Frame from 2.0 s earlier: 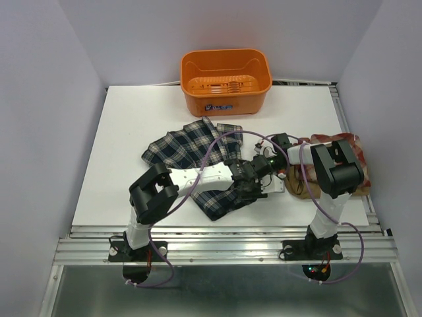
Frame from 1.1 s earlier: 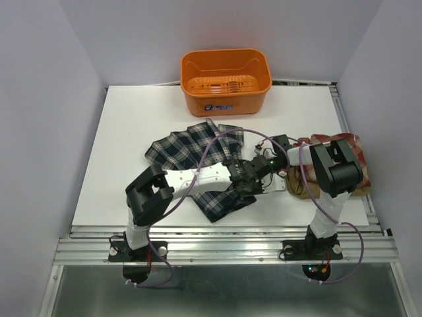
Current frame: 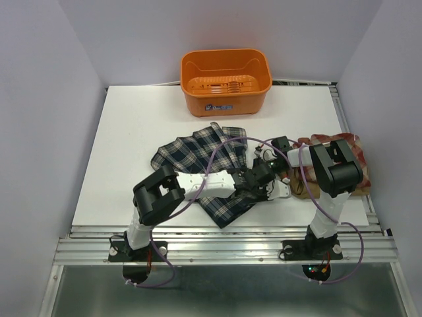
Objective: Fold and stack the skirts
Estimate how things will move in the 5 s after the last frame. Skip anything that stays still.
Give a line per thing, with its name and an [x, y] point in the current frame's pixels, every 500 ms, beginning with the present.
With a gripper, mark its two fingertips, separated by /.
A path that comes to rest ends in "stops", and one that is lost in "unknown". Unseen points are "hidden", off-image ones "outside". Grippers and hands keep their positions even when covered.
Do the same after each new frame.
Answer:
navy plaid skirt: [209, 173] [207, 173] [207, 175] [208, 173] [208, 166] [208, 166] [208, 167] [209, 167] [213, 164] [216, 166] [212, 167]
robot's left gripper: [257, 200]/[257, 200] [251, 193]/[252, 206] [198, 153]/[205, 163] [182, 163]/[187, 167] [181, 135]/[193, 145] [188, 155]/[197, 171] [189, 166]/[197, 184] [185, 162]/[195, 178] [174, 154]/[188, 167] [173, 150]/[187, 163] [200, 166]/[208, 184]
robot's right gripper: [243, 187]/[243, 187] [244, 187]/[244, 187] [245, 187]/[245, 187] [244, 190]/[250, 191] [240, 130]/[248, 131] [229, 129]/[237, 133] [223, 127]/[230, 131] [223, 134]/[223, 134] [223, 118]/[223, 118] [245, 135]/[245, 135] [247, 145]/[247, 145]

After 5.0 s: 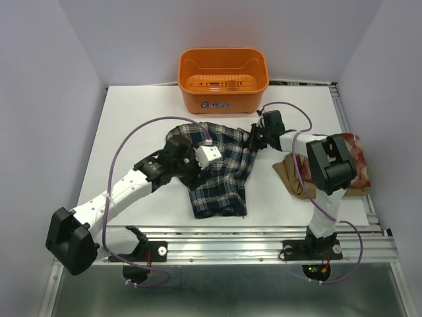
robot's left gripper: [196, 163]/[205, 180] [238, 188]/[238, 203] [240, 194]/[239, 205] [242, 196]/[242, 196] [252, 194]/[252, 194] [254, 205]/[254, 205] [242, 196]/[242, 196] [239, 189]/[239, 189] [238, 185]/[238, 185] [244, 191]/[244, 191] [249, 192]/[249, 192]
robot's right gripper: [247, 145]/[247, 145] [245, 143]/[245, 143] [245, 143]/[245, 143] [244, 143]/[244, 143] [243, 144]/[243, 144] [235, 139]/[245, 141] [271, 124]/[275, 126] [251, 171]/[252, 172] [244, 183]/[244, 184] [242, 188]/[242, 188] [241, 188]/[241, 189]

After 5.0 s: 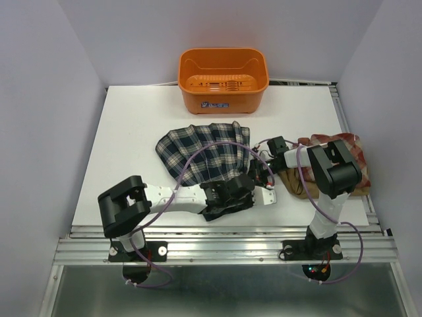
navy plaid skirt: [208, 168] [209, 170] [209, 172] [210, 174] [208, 174] [210, 170] [211, 170] [213, 170] [217, 174] [220, 178] [219, 183]
robot's left gripper: [249, 193]/[249, 193] [251, 206]/[251, 206] [253, 207]/[253, 207] [249, 209]/[249, 209] [238, 215]/[238, 215] [226, 200]/[226, 217] [218, 208]/[219, 222] [223, 212]/[223, 212] [224, 219]/[224, 219] [231, 215]/[231, 215] [227, 184]/[227, 184]
robot's right gripper: [241, 188]/[241, 189] [241, 187]/[242, 187] [247, 180]/[248, 180] [245, 137]/[251, 138] [230, 152]/[233, 153] [233, 149]/[237, 150] [235, 149]/[239, 150] [235, 149]/[239, 150] [233, 147]/[243, 146] [219, 138]/[228, 135] [207, 174]/[213, 168]

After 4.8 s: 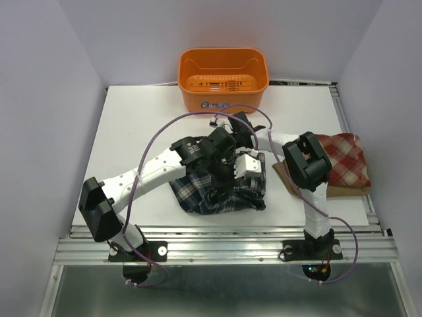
navy plaid skirt: [220, 180] [218, 186] [217, 191] [218, 183] [218, 178] [219, 179] [220, 180] [220, 183] [221, 184] [222, 180] [222, 177]
robot's left gripper: [233, 191]/[233, 191] [221, 176]/[221, 176] [221, 179]/[221, 179] [220, 171]/[220, 171] [221, 156]/[221, 156] [220, 147]/[220, 147] [220, 150]/[220, 150] [218, 155]/[218, 155] [220, 164]/[220, 164] [222, 154]/[223, 159] [211, 127]/[219, 137]
robot's right gripper: [208, 164]/[215, 159] [210, 178]/[216, 173] [205, 139]/[213, 135] [211, 158]/[217, 157] [211, 168]/[214, 168] [212, 171]/[214, 171] [212, 171]/[214, 172] [210, 163]/[215, 164] [219, 139]/[230, 141] [255, 113]/[265, 116] [257, 126]/[263, 127]

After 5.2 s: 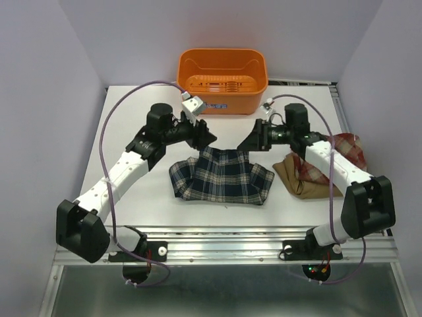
navy plaid skirt: [222, 177] [220, 176] [216, 162] [217, 161] [218, 161] [218, 160] [223, 156] [244, 143] [282, 139] [316, 152] [331, 161]
robot's left gripper: [210, 131]/[218, 139] [204, 166]/[210, 165] [192, 143]/[207, 145] [167, 178]/[184, 168] [176, 186]/[190, 175] [190, 178]/[197, 173] [197, 173]/[199, 172] [220, 154]/[221, 153] [275, 144]/[276, 144] [307, 160]/[308, 160] [304, 172]/[306, 172]
robot's right gripper: [237, 147]/[242, 148] [229, 169]/[236, 171] [225, 142]/[238, 143] [250, 150]/[267, 156] [247, 160]/[263, 167] [241, 155]/[255, 162] [248, 159]/[248, 159] [259, 138]/[259, 138] [321, 122]/[322, 122] [378, 144]/[378, 144] [369, 168]/[370, 168]

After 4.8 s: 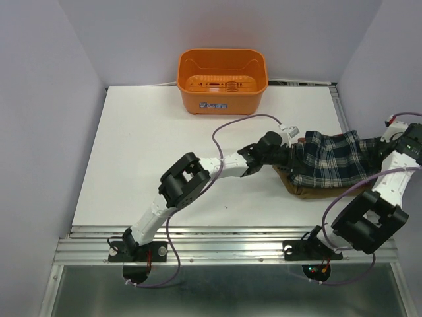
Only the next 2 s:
robot's left gripper: [305, 171]/[306, 171] [297, 169]/[308, 172] [266, 143]/[282, 148] [195, 117]/[213, 122] [156, 141]/[177, 150]
robot's right gripper: [372, 163]/[372, 163] [364, 166]/[379, 169] [367, 147]/[394, 150] [318, 121]/[338, 118] [247, 163]/[261, 157]

